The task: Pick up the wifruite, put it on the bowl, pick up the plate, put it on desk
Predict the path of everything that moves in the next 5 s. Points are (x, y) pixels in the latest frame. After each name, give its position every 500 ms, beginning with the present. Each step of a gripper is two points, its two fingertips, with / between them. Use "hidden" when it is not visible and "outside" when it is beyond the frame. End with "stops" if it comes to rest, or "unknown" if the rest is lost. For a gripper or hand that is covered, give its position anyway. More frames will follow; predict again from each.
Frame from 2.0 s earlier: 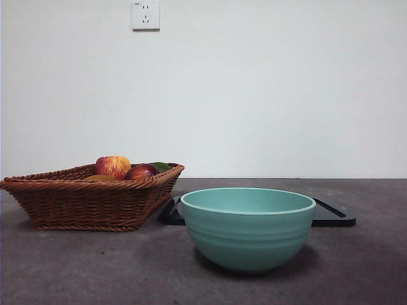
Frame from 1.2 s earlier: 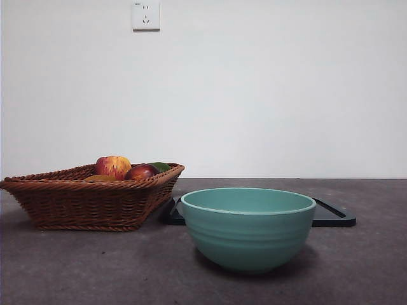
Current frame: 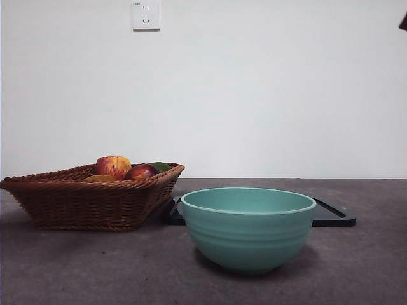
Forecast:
brown kiwi fruit: (99, 189) (99, 189) (99, 189) (99, 189) (103, 183) (158, 101) (221, 150) (249, 217) (254, 228) stops
left gripper: outside (2, 64)/(48, 17) (56, 135)/(107, 126) (74, 189)/(120, 186) (86, 183)/(117, 181) (136, 100)/(178, 94) (198, 147)/(244, 147) (227, 209)/(274, 219) (206, 175)/(253, 175) (138, 43)/(178, 18) (66, 60)/(99, 6)

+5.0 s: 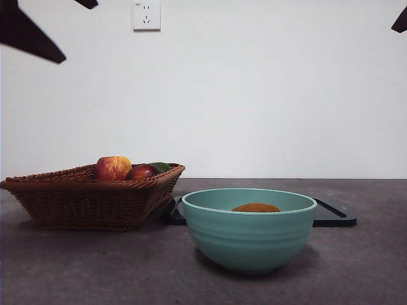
brown kiwi fruit: (255, 228) (255, 228) (255, 228) (255, 227) (251, 202) (241, 142) (247, 178) hidden hidden hidden hidden
teal bowl: (248, 229) (248, 229) (248, 229) (248, 228) (244, 205) (234, 147) (242, 179) (244, 192) stops
left gripper: (63, 61)/(95, 6) (57, 73)/(87, 10) (57, 73)/(87, 10) (57, 73)/(87, 10) (57, 73)/(87, 10) (57, 73)/(87, 10) (57, 73)/(87, 10) (57, 73)/(87, 10) (57, 73)/(87, 10) (58, 73)/(86, 11) (75, 64)/(104, 8)
right gripper: (395, 30)/(406, 72) (398, 37)/(406, 77) (313, 140)/(353, 162) (288, 200)/(310, 206) (282, 194)/(292, 196) (269, 138)/(276, 140) (271, 171)/(277, 173) (272, 145)/(287, 148) (306, 55)/(328, 59) (350, 27)/(371, 38) (360, 60)/(380, 82)

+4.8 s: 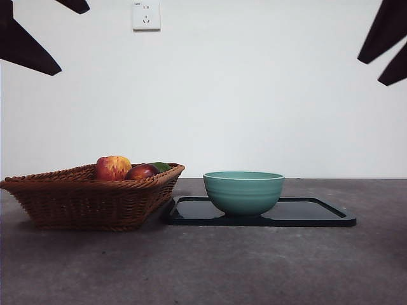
brown kiwi fruit: hidden hidden hidden hidden hidden hidden hidden (255, 147) (206, 62) (133, 30) (83, 88)
left gripper: (58, 73)/(86, 11) (96, 53)/(125, 5) (150, 44)/(181, 2) (201, 101)/(233, 80) (226, 153)/(258, 149) (230, 181)/(261, 182) (237, 188)/(262, 189) (241, 162)/(269, 164) (191, 58)/(224, 60) (114, 26)/(153, 27) (63, 81)/(105, 83)
right gripper: (362, 62)/(382, 83) (358, 58)/(378, 80) (355, 51)/(375, 74) outside outside outside outside outside outside outside outside

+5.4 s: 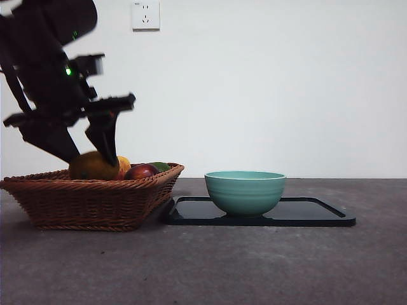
brown kiwi fruit: (94, 168) (97, 187) stops
teal bowl: (245, 193) (245, 193) (245, 193) (245, 193) (245, 193) (245, 193) (245, 193) (245, 193) (245, 193) (264, 109) (278, 91)
left gripper: (78, 163)/(115, 165) (83, 186)/(115, 188) (74, 156)/(117, 154) (68, 85)/(107, 57) (59, 52)/(94, 9) (50, 45)/(81, 0) stops
right gripper: outside outside outside outside outside outside (286, 76)/(326, 91) (264, 165)/(299, 172) (273, 187)/(281, 191) (296, 102)/(302, 104) (312, 79)/(321, 82)

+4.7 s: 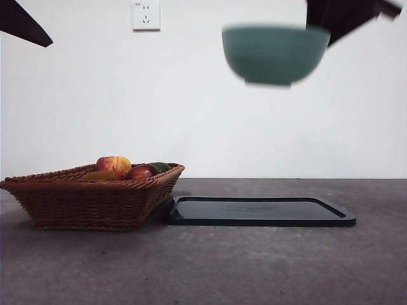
teal bowl: (275, 54) (279, 115) (261, 198) (252, 230) stops
left gripper: (50, 45)/(81, 0) (50, 45)/(81, 0) (50, 45)/(81, 0) (50, 45)/(81, 0) (50, 45)/(81, 0) (50, 45)/(81, 0) (50, 44)/(81, 1) (61, 25)/(67, 17) (61, 24)/(66, 18) (61, 24)/(66, 18) outside
right gripper: (310, 46)/(317, 48) (313, 101)/(323, 103) (295, 184)/(305, 186) (275, 192)/(302, 196) (289, 81)/(323, 99) (340, 7)/(371, 51) (338, 7)/(368, 49) (348, 25)/(354, 32) (342, 21)/(347, 28) stops

